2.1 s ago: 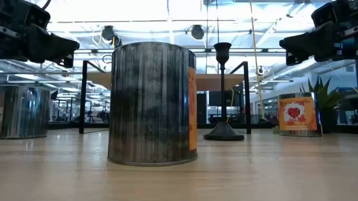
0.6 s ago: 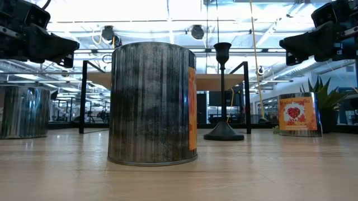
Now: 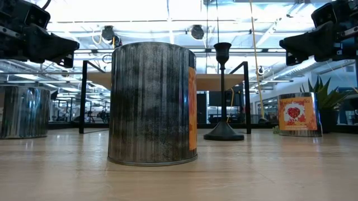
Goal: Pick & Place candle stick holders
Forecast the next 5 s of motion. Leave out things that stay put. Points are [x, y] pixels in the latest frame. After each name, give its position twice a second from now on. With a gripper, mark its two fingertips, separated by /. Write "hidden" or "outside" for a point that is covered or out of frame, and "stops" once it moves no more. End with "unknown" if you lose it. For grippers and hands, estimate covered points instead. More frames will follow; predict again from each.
robot's left gripper: [78, 45]/[76, 45] [78, 45]/[76, 45] [78, 45]/[76, 44] [78, 45]/[76, 45] [78, 45]/[76, 45] [78, 45]/[76, 45] [78, 45]/[76, 45] [78, 46]/[77, 45] [78, 45]/[77, 45] [78, 49]/[76, 48] [74, 36]/[66, 28]
robot's right gripper: [285, 47]/[281, 49] [284, 47]/[281, 49] [285, 47]/[281, 49] [285, 47]/[281, 49] [285, 47]/[281, 49] [285, 47]/[281, 49] [284, 47]/[281, 49] [285, 47]/[281, 49] [284, 47]/[281, 49] [287, 4]/[284, 8] outside

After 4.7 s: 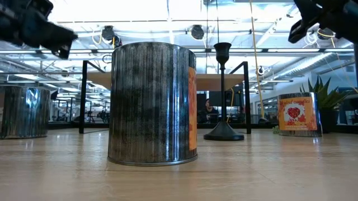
ribbed silver candle tin: [23, 112] [23, 112] [23, 112] [23, 112] [23, 112] [23, 112] [26, 112] [28, 112] [24, 105] [79, 26] [123, 29]
robot's left gripper: [77, 36]/[72, 33] [75, 46]/[67, 40] [82, 58]/[75, 54] [83, 56]/[77, 51] [86, 50]/[82, 44] [50, 62]/[45, 54] [29, 90]/[25, 87] [29, 101]/[26, 101] [23, 92]/[22, 92] [71, 5]/[70, 5] [111, 15]/[111, 15]
robot's right gripper: outside outside [273, 24]/[272, 26] [272, 24]/[267, 30] [272, 22]/[267, 27] [272, 25]/[267, 30] [272, 34]/[266, 38] [272, 35]/[266, 40] [272, 37]/[266, 42] [272, 37]/[266, 42] [271, 35]/[266, 39]

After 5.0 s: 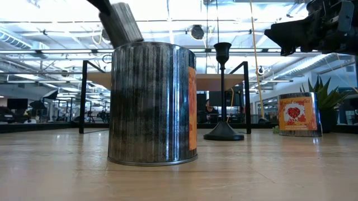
ribbed silver candle tin: [123, 29] hidden hidden [121, 66] stops
robot's left gripper: [111, 15]/[111, 15] [117, 53]/[117, 53] [117, 60]/[117, 60] [120, 60]/[119, 60] [123, 59]/[121, 59] [131, 30]/[130, 29] [134, 10]/[133, 8] [134, 13]/[134, 11] [133, 14]/[133, 12] [132, 17]/[131, 15] [132, 17]/[131, 15]
robot's right gripper: [271, 35]/[266, 39] [271, 35]/[266, 39] [271, 38]/[266, 42] [271, 39]/[266, 43] [271, 39]/[266, 43] [270, 33]/[265, 38] [256, 31]/[252, 38] [277, 66]/[274, 73] [291, 83]/[288, 87] [287, 94]/[283, 97] [288, 94]/[288, 94]

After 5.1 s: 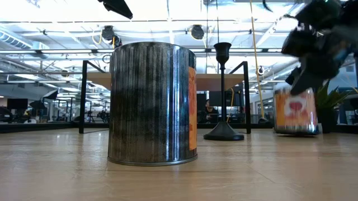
candle tin with orange heart label: [295, 111] [274, 30] [228, 13] [191, 1] hidden hidden hidden hidden hidden hidden hidden
robot's right gripper: [291, 85]/[291, 86] outside outside outside [178, 48]/[178, 48] [175, 54]/[175, 54] [175, 54]/[175, 54] [171, 47]/[171, 48] [193, 57]/[194, 57] [186, 64]/[188, 65] [183, 56]/[184, 56]

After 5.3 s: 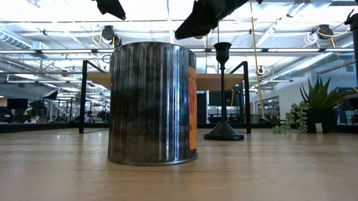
dark ribbed candle tin with orange label: [153, 104] [153, 104] [153, 104] [157, 104] [168, 83] [179, 29] [193, 28] [209, 61] [213, 62] [217, 64] [217, 64]
robot's left gripper: [125, 19]/[124, 16] [124, 13]/[122, 9] stops
robot's right gripper: [180, 35]/[180, 38] [169, 17]/[169, 30] [167, 47]/[166, 64] [177, 63]/[175, 77] [182, 89]/[182, 90] [183, 36]/[183, 36] outside [215, 51]/[215, 51] [219, 57]/[219, 57] [218, 56]/[219, 57] [212, 45]/[214, 47]

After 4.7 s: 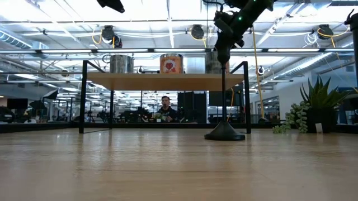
gold candlestick holder: hidden hidden hidden hidden hidden hidden hidden hidden hidden [15, 60] [70, 42]
robot's left gripper: [124, 12]/[122, 8] [122, 8]/[120, 4] [93, 4]/outside [1, 27]/outside outside outside outside outside outside outside outside
robot's right gripper: [214, 53]/[216, 54] [212, 37]/[214, 39] [218, 22]/[216, 26] [209, 18]/[207, 23] [208, 17]/[206, 23] [208, 17]/[206, 22] [208, 17]/[206, 22] [208, 17]/[206, 22] [207, 16]/[205, 21] [207, 17]/[205, 21] [203, 10]/[201, 16]

